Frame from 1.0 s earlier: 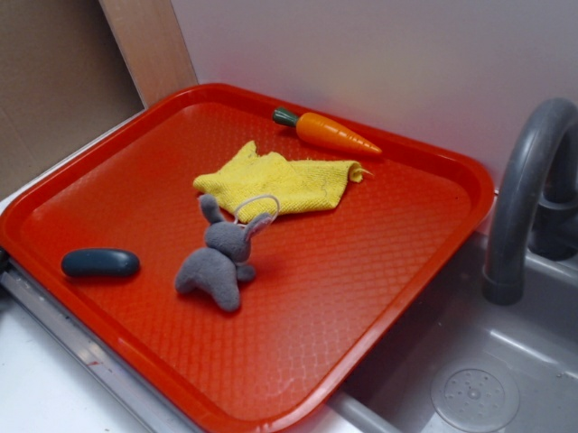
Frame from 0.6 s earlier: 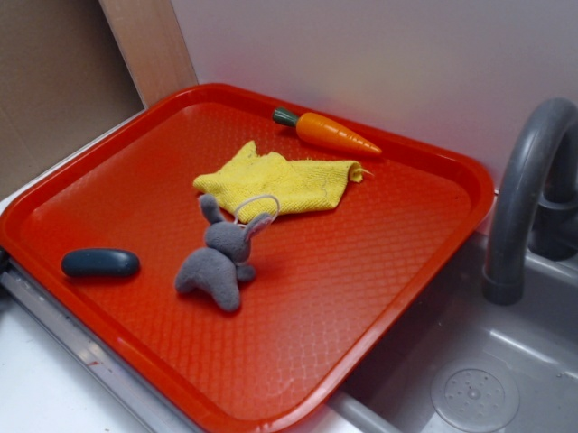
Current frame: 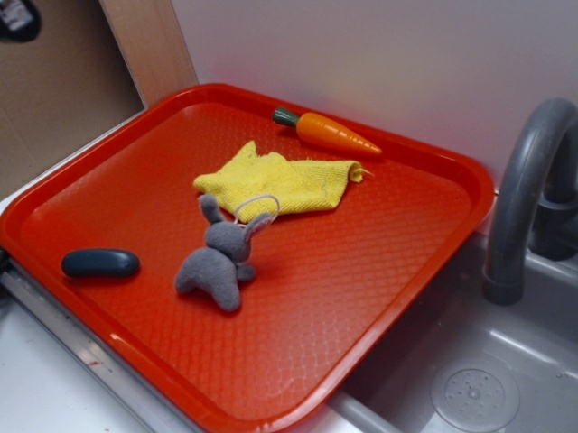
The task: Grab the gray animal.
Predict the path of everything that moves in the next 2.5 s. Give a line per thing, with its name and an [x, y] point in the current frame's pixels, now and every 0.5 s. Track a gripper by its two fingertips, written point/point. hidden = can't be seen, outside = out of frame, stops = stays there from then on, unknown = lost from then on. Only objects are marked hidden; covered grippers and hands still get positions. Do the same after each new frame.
gray plush bunny: [219, 258] [219, 258] [221, 257] [223, 263] [190, 239] [101, 90]
robot's right gripper: outside/[32, 36] [135, 135]/[181, 122] [202, 224]/[254, 235] [221, 273]/[270, 300] [201, 236]/[230, 257] [103, 81]/[106, 94]

